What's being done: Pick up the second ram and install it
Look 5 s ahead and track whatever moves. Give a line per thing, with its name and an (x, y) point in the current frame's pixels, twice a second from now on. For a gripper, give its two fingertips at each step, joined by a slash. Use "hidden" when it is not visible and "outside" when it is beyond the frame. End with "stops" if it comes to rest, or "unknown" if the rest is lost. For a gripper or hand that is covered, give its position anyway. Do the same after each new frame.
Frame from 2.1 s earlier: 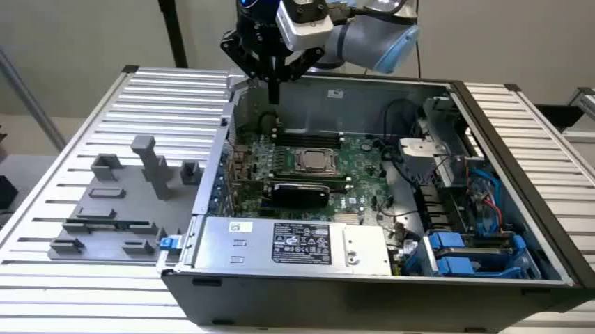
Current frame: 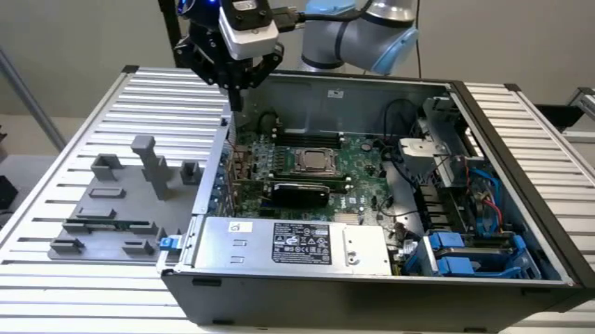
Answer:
gripper: (235, 111)/(235, 111) (217, 115)/(217, 115) (200, 118)/(200, 118) (182, 120)/(182, 120) (165, 122)/(165, 122) (148, 126)/(148, 126) (133, 130)/(133, 130) (118, 135)/(118, 135) (104, 139)/(104, 139) (92, 144)/(92, 144) (86, 151)/(86, 151)

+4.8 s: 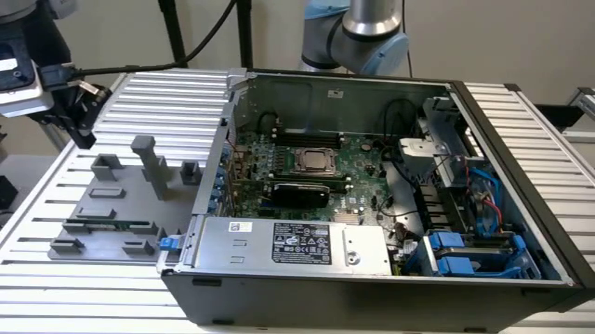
gripper: (89, 148)/(89, 148) (83, 153)/(83, 153) (83, 153)/(83, 153) (83, 153)/(83, 153) (83, 153)/(83, 153) (83, 154)/(83, 154) (83, 155)/(83, 155) (83, 157)/(83, 157) (83, 158)/(83, 158) stops

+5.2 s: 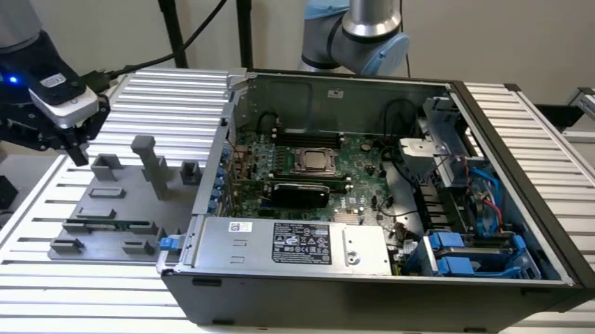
gripper: (85, 163)/(85, 163) (85, 165)/(85, 165) (86, 168)/(86, 168) (86, 170)/(86, 170) (87, 172)/(87, 172) (88, 175)/(88, 175) (89, 177)/(89, 177) (89, 179)/(89, 179) (90, 182)/(90, 182) stops

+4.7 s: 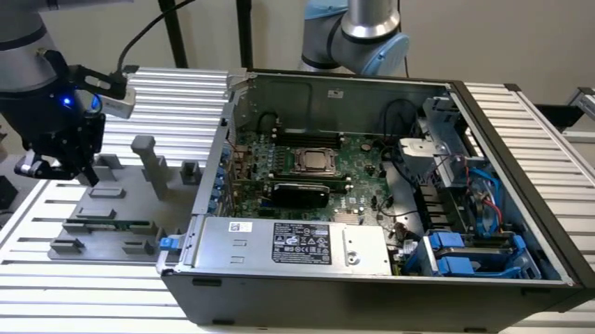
gripper: (91, 185)/(91, 185) (92, 186)/(92, 186) (92, 189)/(92, 189) (93, 191)/(93, 191) (105, 168)/(76, 212) (108, 173)/(79, 217) (110, 177)/(84, 221) (111, 181)/(88, 225) (113, 185)/(91, 229) (115, 189)/(93, 233) (117, 192)/(96, 236)

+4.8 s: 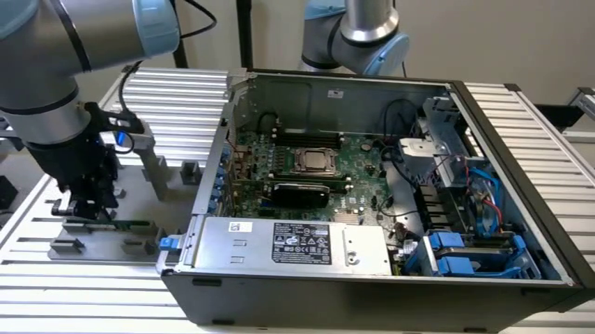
gripper: (116, 191)/(95, 235) (118, 194)/(97, 238) (119, 197)/(99, 241) (120, 199)/(100, 242) (120, 199)/(100, 243) (120, 200)/(100, 244) (113, 226)/(113, 226) stops

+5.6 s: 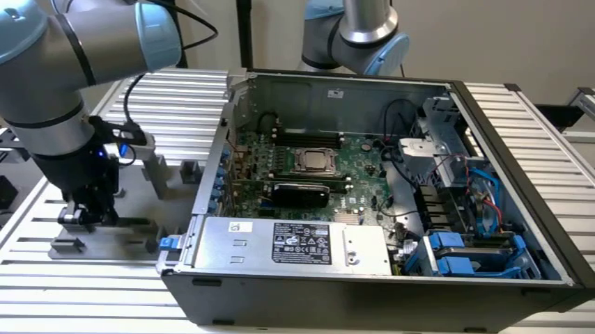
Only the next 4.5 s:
green RAM stick: (108, 223) (102, 214) (97, 206) (91, 197) (84, 187) (75, 176) (74, 165) (76, 153) (85, 140) (93, 127)
gripper: (110, 223)/(110, 223) (105, 215)/(105, 215) (99, 207)/(99, 207) (93, 198)/(93, 198) (87, 188)/(87, 188) (81, 177)/(81, 177) (77, 166)/(77, 166) (82, 154)/(82, 154) (90, 141)/(90, 141) (101, 126)/(101, 126)

